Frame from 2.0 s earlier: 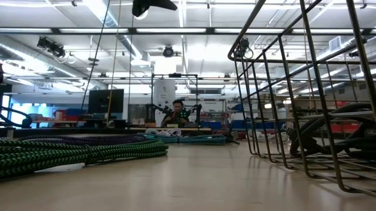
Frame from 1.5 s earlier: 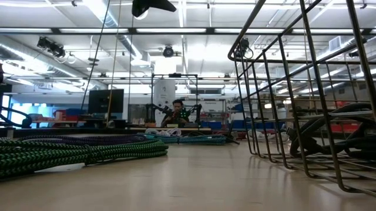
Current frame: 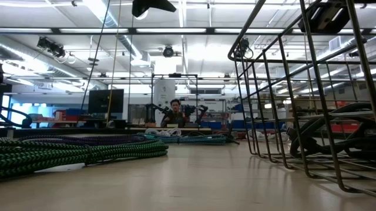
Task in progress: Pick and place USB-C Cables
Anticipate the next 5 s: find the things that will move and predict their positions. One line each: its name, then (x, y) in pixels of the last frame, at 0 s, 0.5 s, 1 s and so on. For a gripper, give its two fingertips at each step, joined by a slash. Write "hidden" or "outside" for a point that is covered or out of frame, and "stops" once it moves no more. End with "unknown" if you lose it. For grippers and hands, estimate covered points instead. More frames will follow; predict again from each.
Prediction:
purple braided cable bundle: hidden (353, 145) (357, 165) stops
purple braided cable bundle: (83, 142) (83, 142) (83, 142) (83, 142) (83, 142) (83, 142) (83, 142) (83, 142) (111, 114) (157, 67) (204, 22)
robot's left gripper: (176, 11)/outside (176, 11)/outside (175, 12)/(180, 0) (136, 49)/(144, 46) (124, 83)/(131, 82) (100, 89)/(107, 84) (82, 119)/(84, 121) (91, 138)/(92, 144) (89, 150)/(88, 153) (140, 95)/(141, 95) (218, 6)/(219, 5)
robot's right gripper: outside outside (264, 2)/(260, 14) outside outside outside outside outside outside outside outside

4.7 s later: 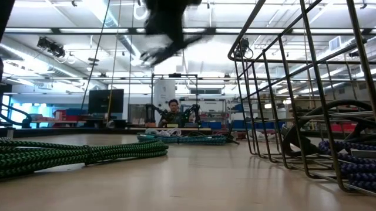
purple braided cable bundle: (175, 48) (223, 5) (243, 2) hidden (331, 42) (330, 73) (326, 122) (335, 135) stops
thick black cable bundle: (333, 129) (333, 129) (333, 129) (333, 129) (333, 129) (331, 128) (331, 142) (334, 147) stops
robot's left gripper: (184, 47)/(184, 46) outside outside outside (356, 20)/(358, 16) (340, 76)/(342, 74) (347, 68)/(360, 52) outside outside outside outside

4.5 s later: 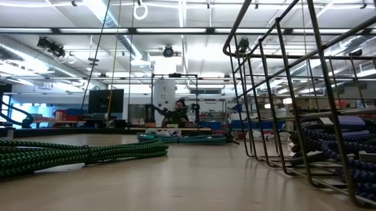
purple braided cable bundle: (360, 172) (360, 172) (360, 172) (353, 171) (346, 170) (341, 169) stops
purple braided cable bundle: (335, 135) (335, 135) (335, 135) (330, 134) (326, 134) (322, 134) stops
white cable bundle: (268, 136) (268, 136) (268, 136) (268, 136) (268, 136) (268, 136) (268, 136) (268, 136) (268, 136) (270, 135) (265, 113)
robot's right gripper: outside outside (303, 34)/(303, 34) (252, 54)/(252, 54) (223, 45)/(223, 45) (265, 75)/(267, 79) (269, 99)/(274, 103) (267, 118)/(275, 122) (270, 130)/(282, 135) (276, 139)/(287, 143) (277, 135)/(278, 136)

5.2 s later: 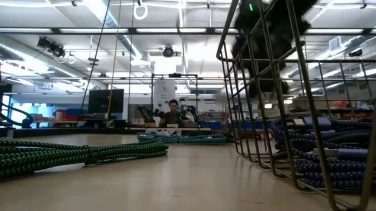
white cable bundle: (261, 98) hidden hidden (353, 60) (357, 129) (363, 126) stops
robot's right gripper: (248, 99)/(249, 100) outside outside outside outside outside (279, 9)/(277, 16) (250, 51)/(254, 53) (239, 81)/(241, 84) (238, 115)/(236, 117) (233, 127)/(231, 129)

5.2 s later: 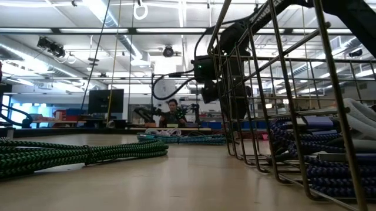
purple braided cable bundle: (318, 135) (318, 135) (318, 135) (318, 135) (318, 135) (318, 135) (318, 135) (318, 136) (316, 136) (310, 135) (304, 134)
white cable bundle: (363, 125) (363, 125) (363, 125) (363, 125) (363, 125) (363, 125) (363, 125) (358, 132) (348, 142) (343, 143) (338, 143)
red braided cable bundle: (247, 136) (247, 136) (250, 113) (261, 29) hidden hidden hidden hidden (358, 124) (342, 133) (326, 142)
thick black cable bundle: (324, 148) (324, 148) (324, 148) (324, 148) (324, 148) (324, 148) (324, 148) (324, 148) (323, 147) (319, 146) (316, 144)
robot's right gripper: (236, 133)/(234, 135) (234, 139)/(233, 140) (233, 121)/(233, 121) outside outside outside outside outside outside (343, 111)/(324, 121) (299, 28)/(288, 40)

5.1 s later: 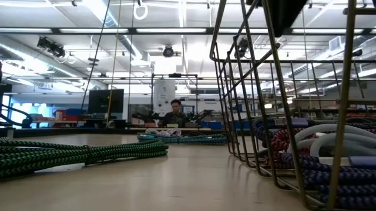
purple braided cable bundle: (340, 179) (340, 178) (340, 179) (335, 176) (315, 162) (308, 158) stops
purple braided cable bundle: (303, 134) (298, 133) (297, 133) (294, 133) (277, 132) (268, 131) (264, 131) stops
white cable bundle: (337, 144) (335, 143) (334, 144) (329, 143) (308, 140) (298, 139) (294, 139) stops
red braided cable bundle: (323, 144) (321, 144) (320, 144) (318, 142) (309, 137) (303, 135) (300, 135) stops
metal wire basket: (295, 104) (294, 104) (292, 104) (291, 102) (287, 95) (283, 93) (280, 93) stops
thick black cable bundle: (315, 144) (313, 144) (311, 144) (308, 143) (289, 141) (280, 139) (276, 139) stops
robot's left gripper: outside outside outside outside outside outside outside (143, 5)/(143, 5) (143, 13)/(143, 13) stops
robot's right gripper: (285, 30)/(277, 37) (268, 61)/(262, 64) (258, 61)/(253, 65) (266, 93)/(261, 94) (252, 103)/(248, 102) (239, 100)/(236, 100) (220, 76)/(219, 78) (204, 15)/(205, 16) (231, 9)/(233, 9) (263, 78)/(263, 78) (289, 103)/(289, 103)

